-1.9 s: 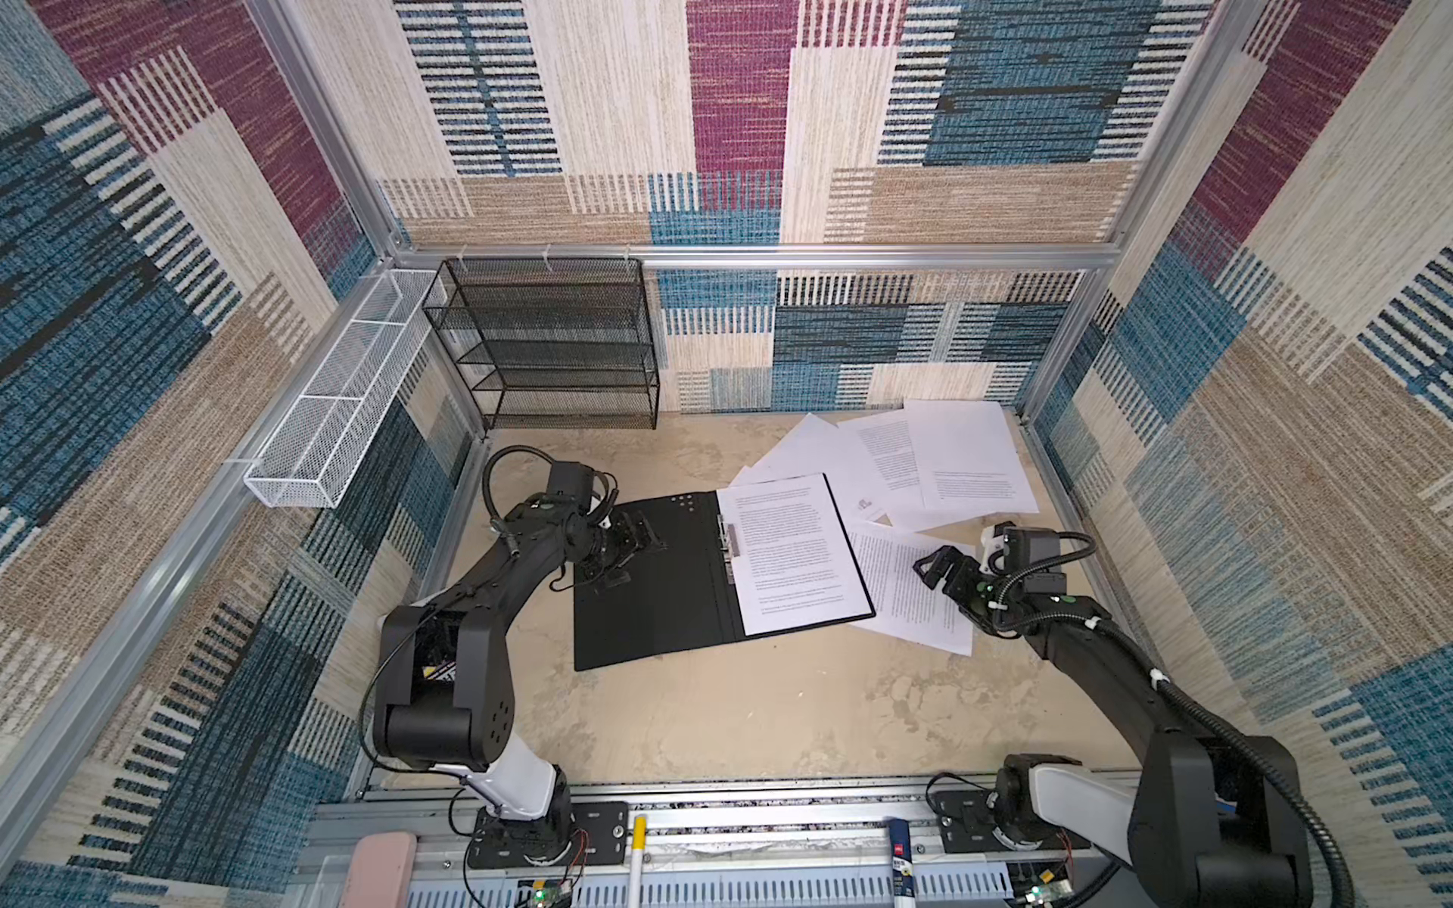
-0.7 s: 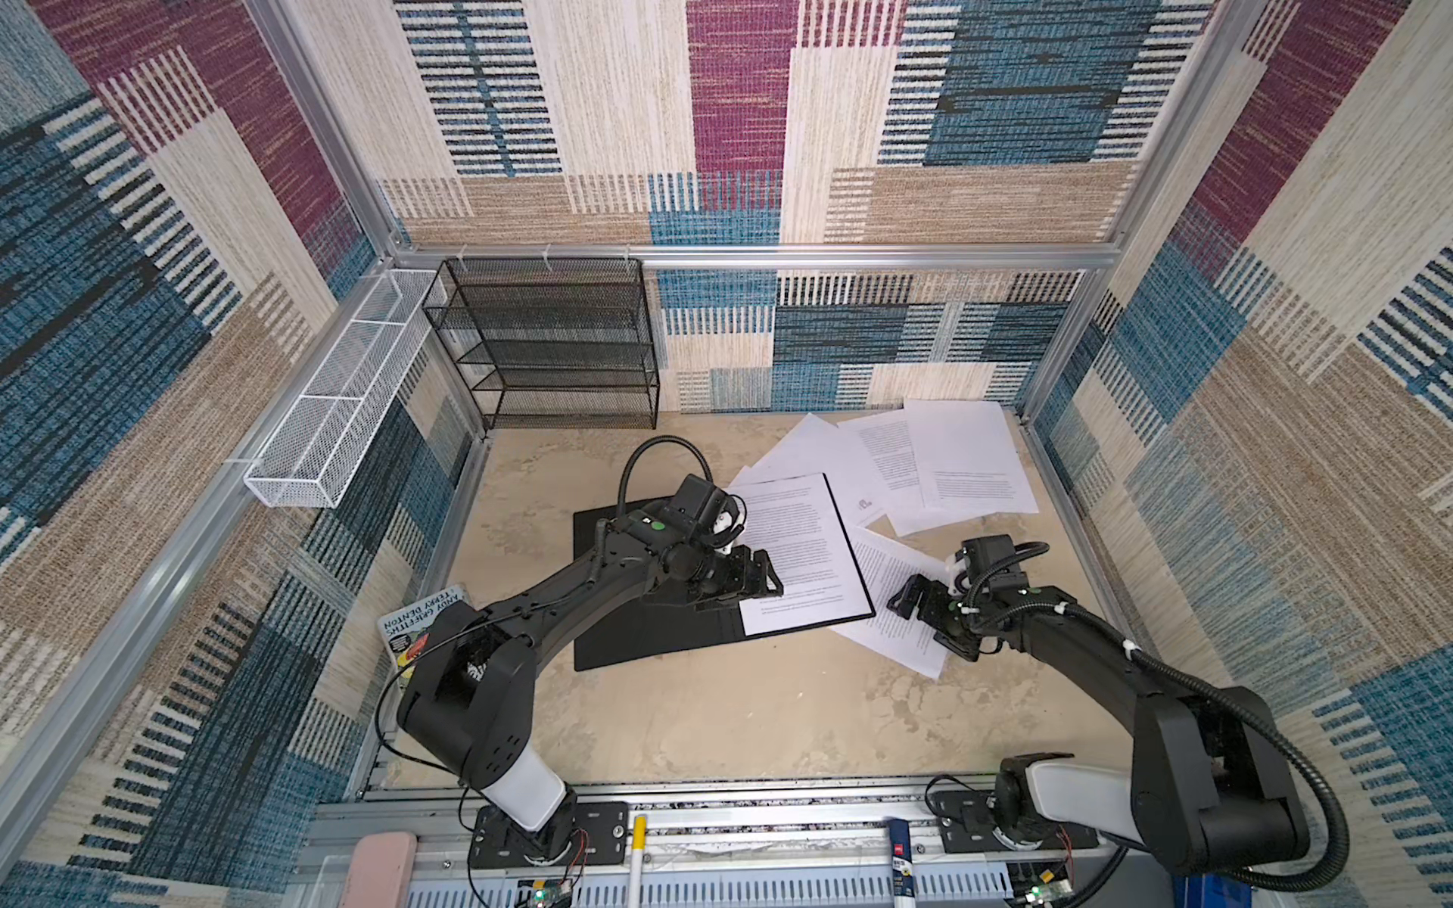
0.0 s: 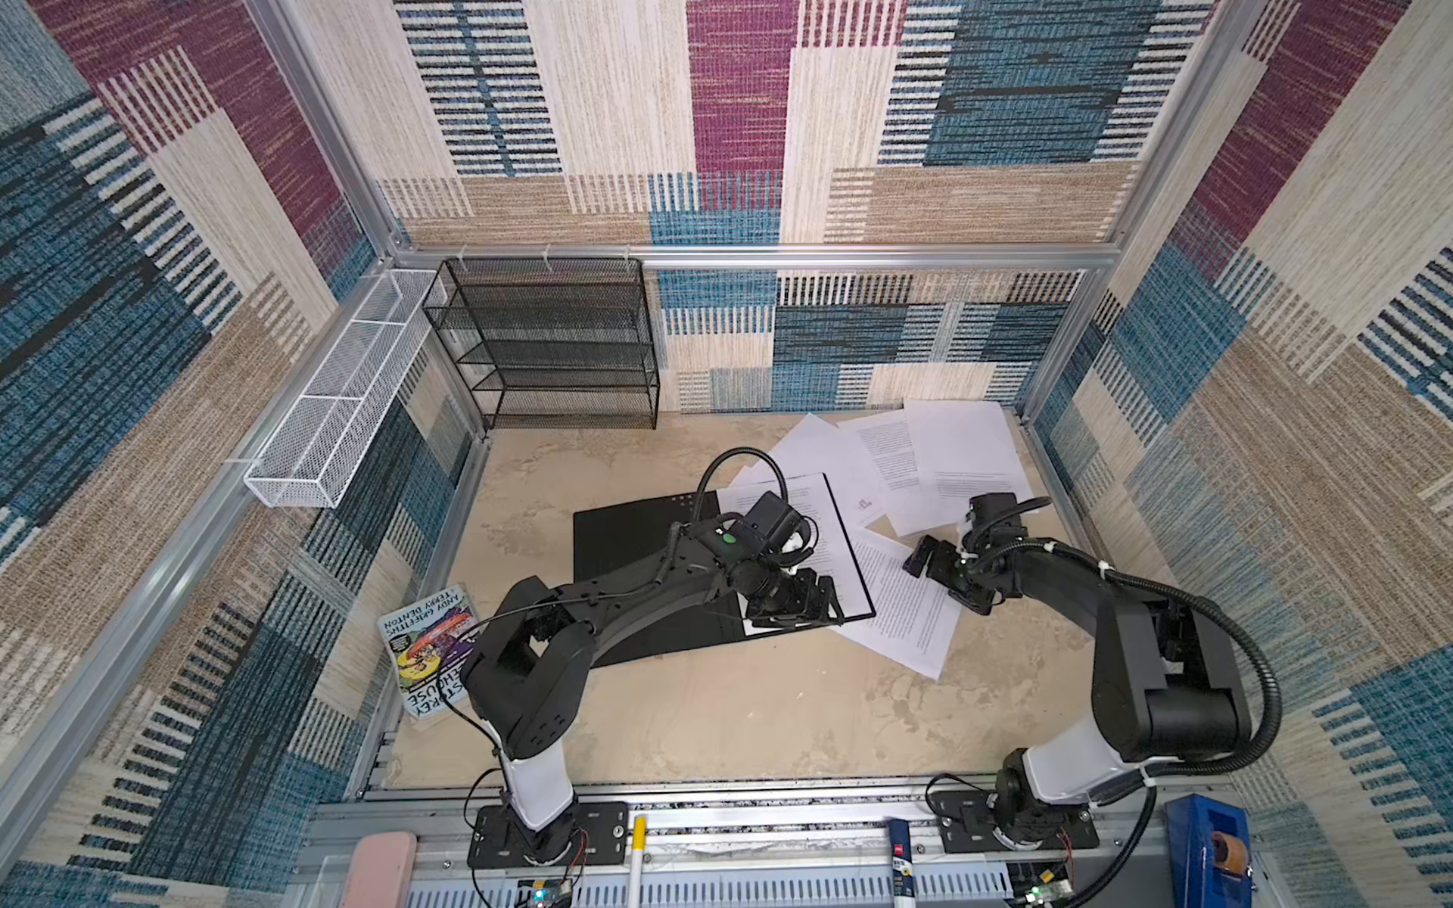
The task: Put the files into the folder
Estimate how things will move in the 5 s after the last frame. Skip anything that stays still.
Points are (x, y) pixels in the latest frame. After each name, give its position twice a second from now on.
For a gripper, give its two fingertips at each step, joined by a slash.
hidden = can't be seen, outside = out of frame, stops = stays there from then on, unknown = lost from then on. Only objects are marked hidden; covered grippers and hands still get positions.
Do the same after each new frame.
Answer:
white sheet with dense text: (885, 592) (904, 611) (904, 620) (905, 630) (893, 641) (870, 649) (860, 649) stops
left gripper: (842, 617)/(795, 624) (881, 617)/(831, 622) (897, 630)/(847, 633) (914, 642)/(862, 645) (907, 652)/(855, 654) (876, 655)/(823, 658) (864, 651)/(812, 656) stops
right gripper: (904, 565)/(947, 595) (935, 572)/(978, 608) (936, 568)/(978, 602) (937, 563)/(978, 596) (933, 569)/(975, 602) (909, 586)/(953, 623) (874, 597)/(919, 636) (875, 597)/(918, 637) (876, 597)/(918, 637) (878, 599)/(915, 637) (887, 612)/(906, 632)

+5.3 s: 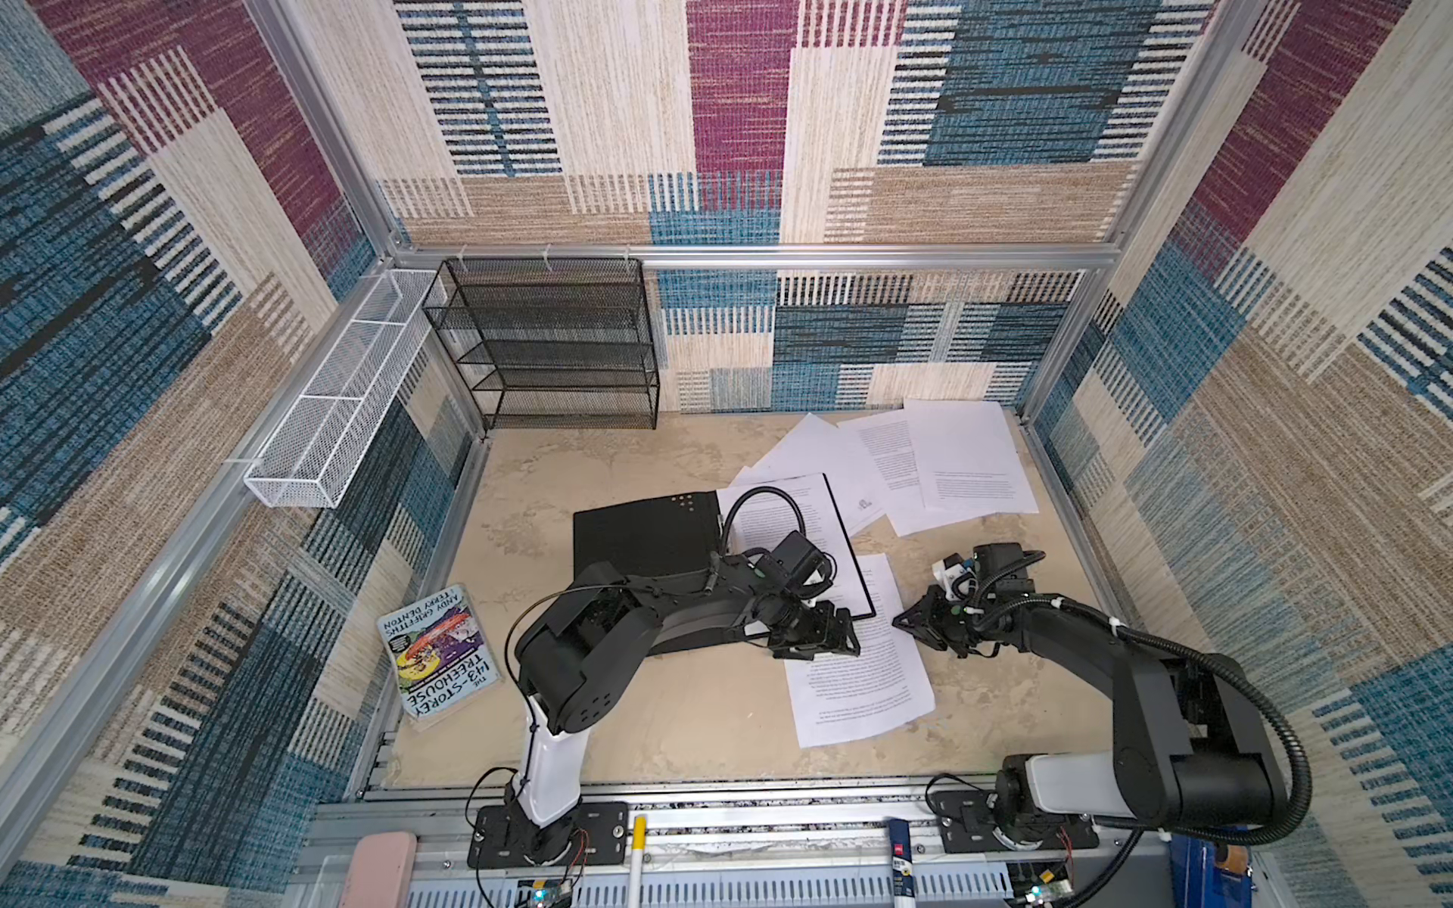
white sheet with dense text: (854, 649) (877, 632) (854, 582) (820, 528) (799, 514) (797, 531) (796, 534) (794, 539) stops
left gripper: (858, 651)/(806, 656) (880, 629)/(826, 631) (806, 599)/(762, 618) (714, 570)/(683, 607) (668, 553)/(643, 599) stops
right gripper: (892, 620)/(899, 629) (921, 599)/(926, 604) (887, 546)/(891, 551) (842, 489)/(846, 495) (823, 480)/(827, 485) (831, 506)/(835, 511) (831, 510)/(836, 515) (827, 514)/(832, 518) (824, 515)/(829, 520) (823, 512)/(831, 520) (837, 495)/(858, 512)

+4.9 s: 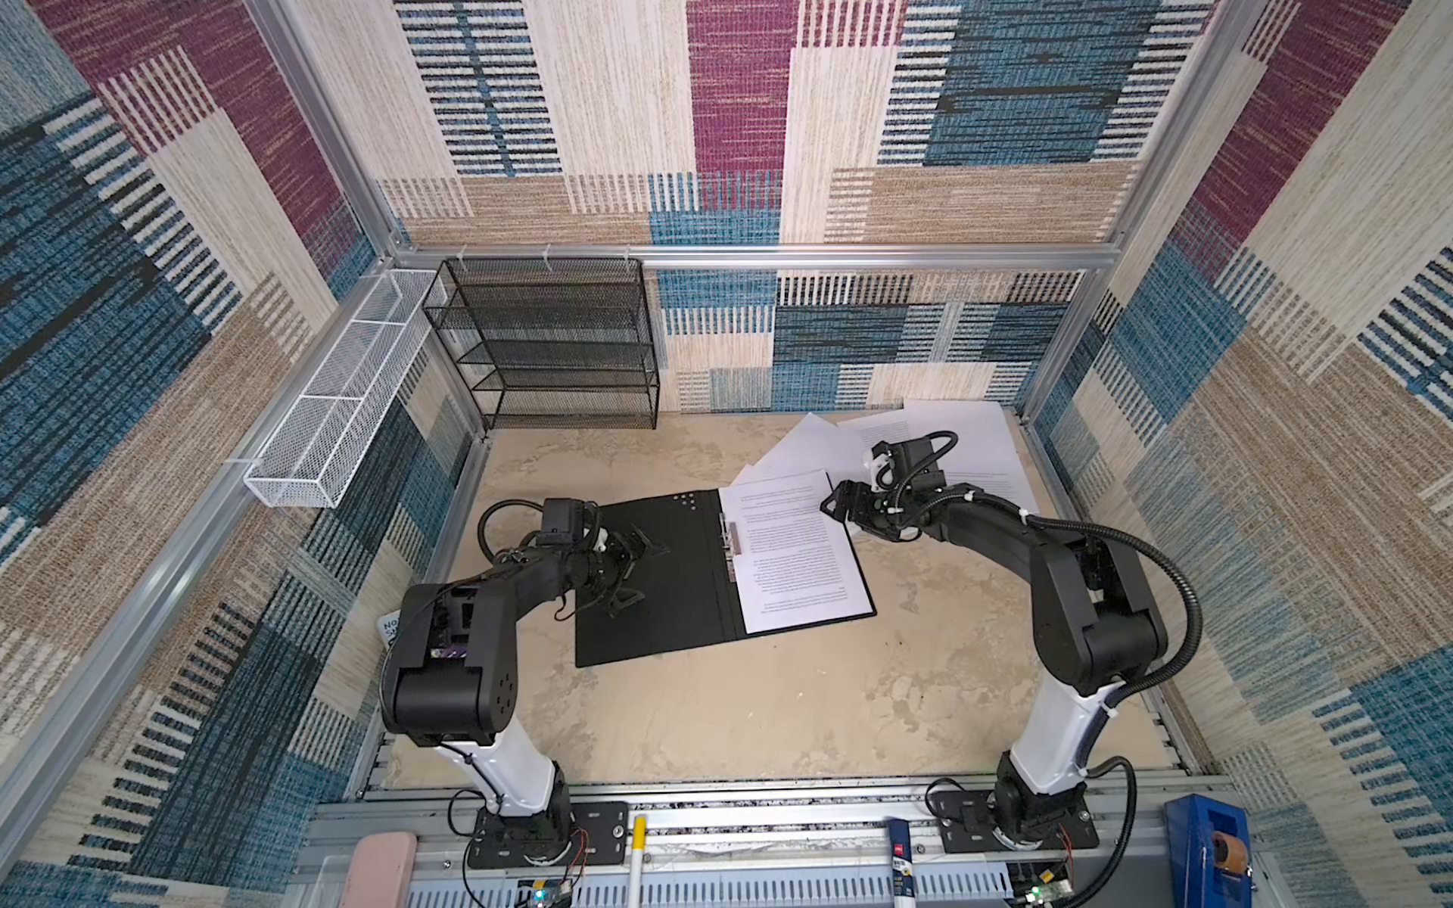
white sheet with short paragraph: (967, 456) (967, 456) (967, 456) (973, 477) (974, 483) (974, 484) (987, 525) (994, 550) stops
white sheet with printed paragraphs: (915, 468) (915, 468) (915, 468) (921, 487) (922, 492) (922, 493) (927, 525) (929, 538) stops
left gripper: (665, 552)/(640, 597) (658, 549)/(633, 595) (704, 558)/(665, 588) (706, 591)/(659, 611) (706, 599)/(658, 617) (706, 599)/(658, 617) (714, 603)/(668, 619) (784, 607)/(737, 616) (861, 589)/(814, 594) (935, 565)/(890, 567) (935, 567)/(890, 570)
right gripper: (820, 504)/(838, 520) (885, 470)/(913, 490) (897, 463)/(933, 488) (902, 501)/(941, 526) (911, 486)/(950, 509) (915, 493)/(956, 515) (919, 544)/(961, 570) (961, 525)/(1001, 558) (979, 518)/(1015, 552) (988, 518)/(1022, 552) (983, 529)/(1019, 563)

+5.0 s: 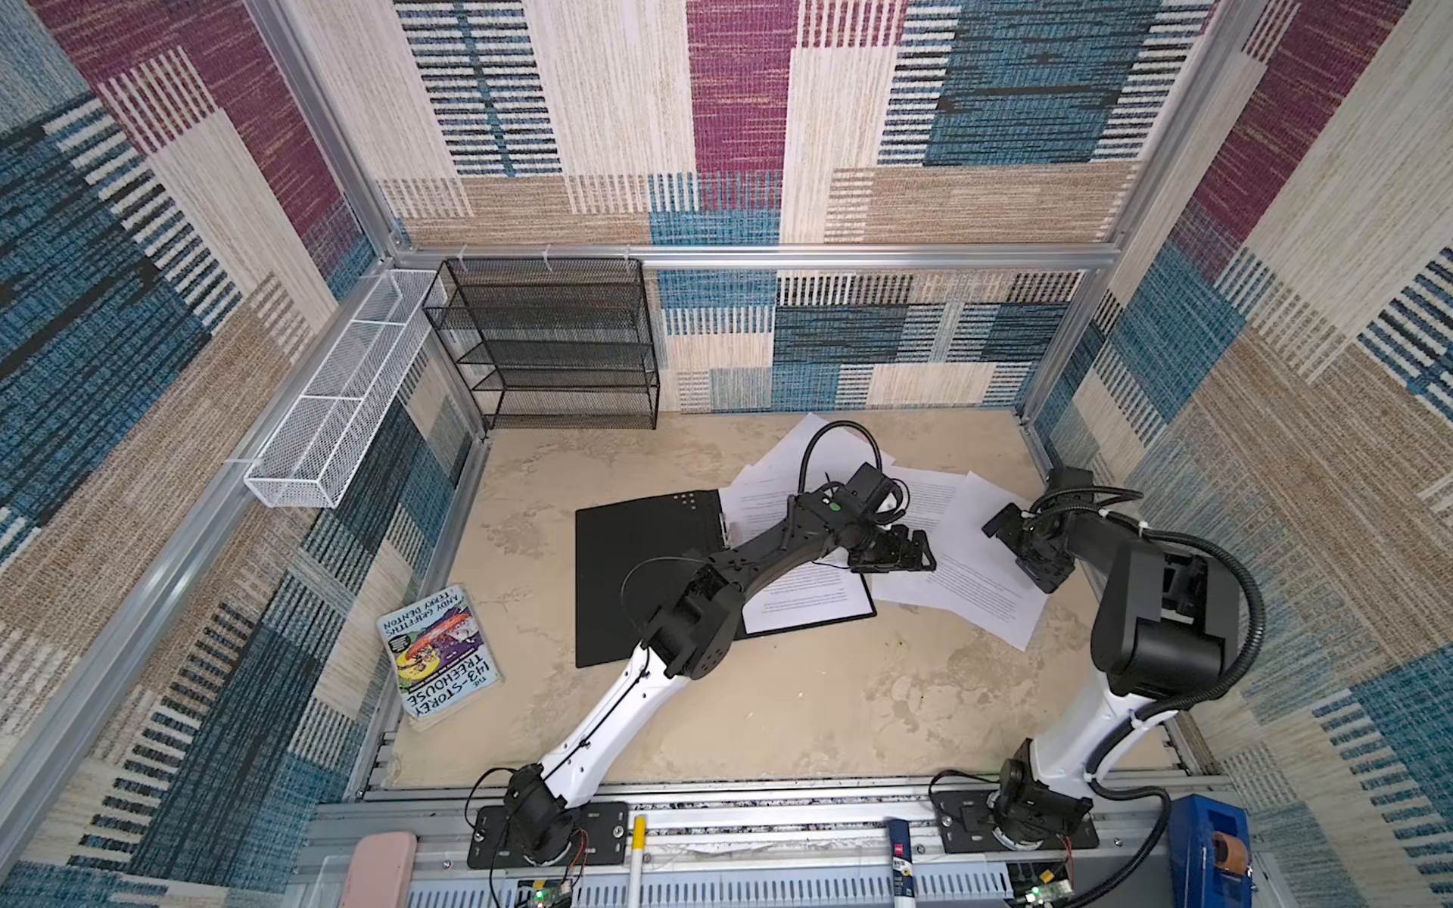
white sheet with short paragraph: (994, 558) (985, 581) (1003, 592) (991, 601) (979, 610) (966, 618) (957, 617) (949, 607) stops
left gripper: (935, 567)/(890, 570) (935, 565)/(890, 570) (951, 570)/(901, 572) (933, 562)/(884, 567) (915, 554)/(866, 562) (909, 555)/(861, 564) (941, 608)/(891, 609) (953, 638)/(902, 632) (941, 644)/(889, 639) stops
right gripper: (983, 529)/(1019, 563) (967, 563)/(1006, 602) (988, 536)/(1026, 574) (948, 560)/(989, 598) (909, 585)/(951, 621) (918, 577)/(961, 617) (980, 572)/(1017, 613) (996, 568)/(1028, 612) (978, 560)/(1011, 605) (981, 574)/(1015, 618) (994, 593)/(1028, 632)

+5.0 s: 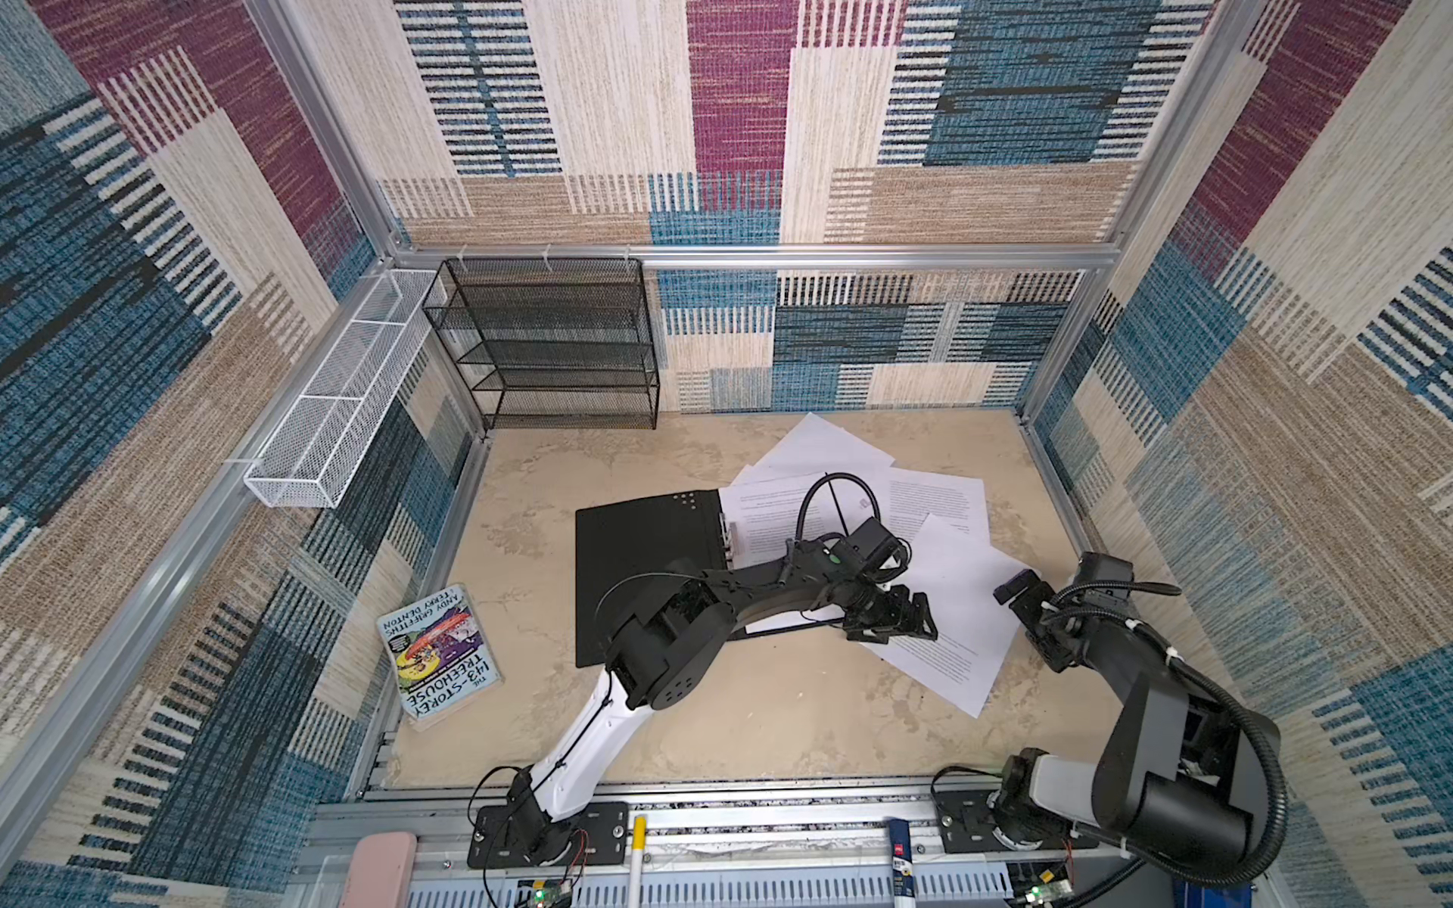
white sheet with short paragraph: (944, 611) (940, 599) (942, 599) (944, 602) (942, 602) (947, 597) (967, 555) (880, 491) (825, 470) (810, 505) (795, 540)
left gripper: (935, 636)/(885, 640) (935, 636)/(885, 640) (935, 636)/(885, 640) (935, 636)/(885, 640) (935, 636)/(885, 640) (935, 633)/(885, 640) (920, 604)/(870, 609) (776, 568)/(733, 586) (700, 555)/(660, 578) (701, 568)/(659, 588) (701, 581)/(659, 597)
right gripper: (994, 595)/(1028, 633) (963, 574)/(1001, 624) (947, 590)/(990, 640) (974, 583)/(1008, 633) (978, 606)/(990, 620) (990, 613)/(994, 620) (997, 549)/(1001, 556) (903, 471)/(906, 478) (848, 445)/(851, 452) (840, 480)/(844, 486) (833, 515)/(837, 520)

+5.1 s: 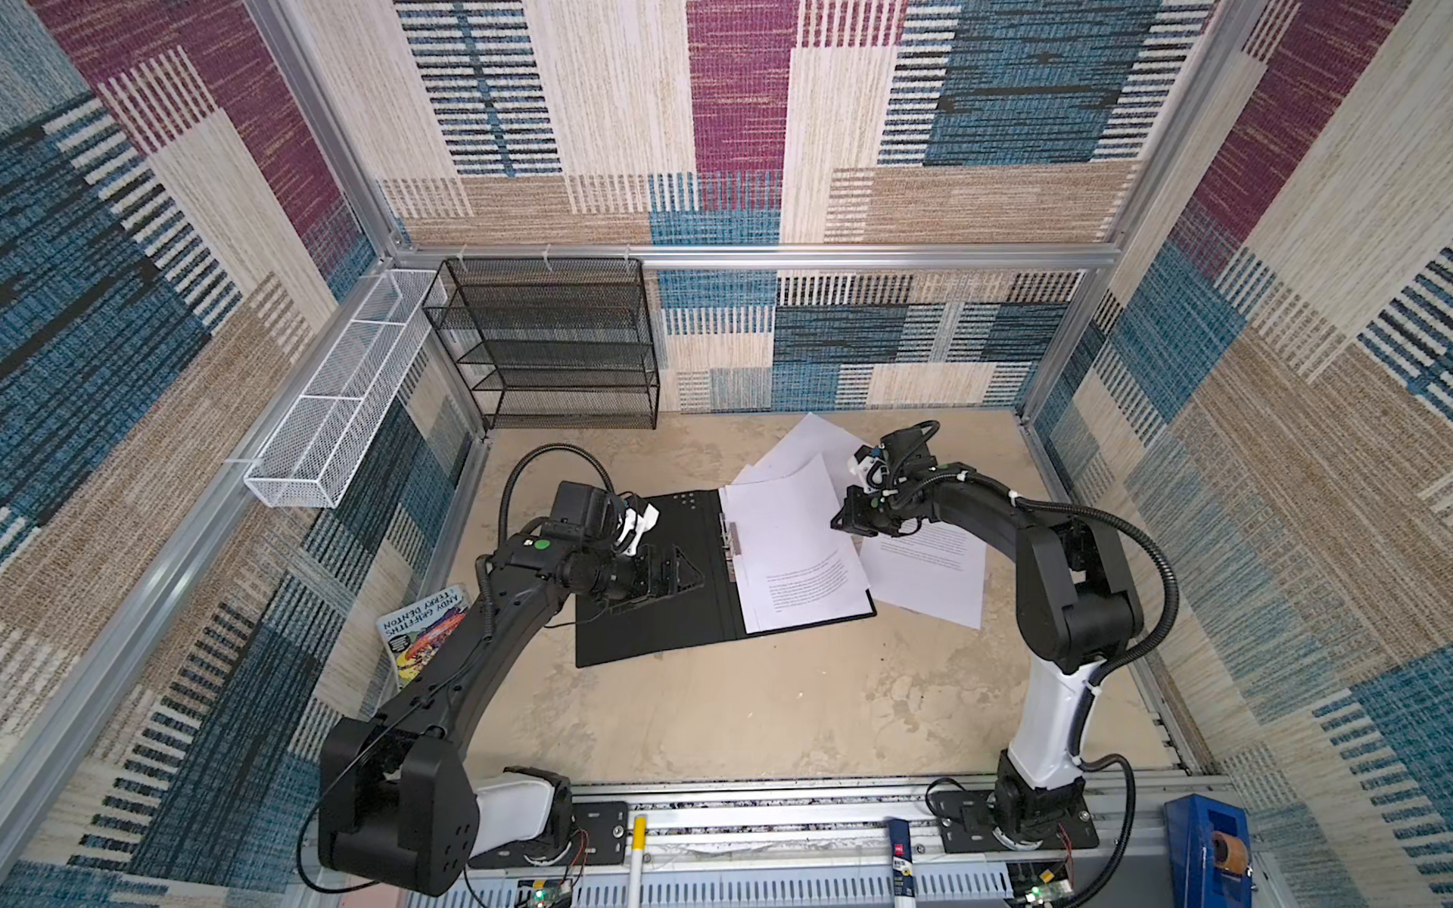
white sheet with printed paragraphs: (929, 543) (929, 543) (929, 543) (929, 543) (929, 543) (929, 545) (936, 555) (951, 570) (950, 571) (926, 593) (916, 601)
left gripper: (702, 583)/(658, 599) (700, 581)/(656, 599) (698, 577)/(653, 598) (697, 575)/(652, 598) (697, 577)/(652, 599) (779, 608)/(731, 620) (875, 609)/(826, 610) (971, 612)/(924, 605) (965, 640)/(917, 630) (935, 663)/(880, 654) (921, 673)/(867, 664)
right gripper: (831, 522)/(835, 527) (827, 524)/(832, 529) (825, 527)/(830, 532) (835, 521)/(844, 528) (860, 502)/(881, 515) (892, 540)/(931, 565) (932, 547)/(970, 578) (988, 534)/(1022, 572) (993, 541)/(1027, 576) (976, 558)/(1011, 594) (946, 550)/(984, 591)

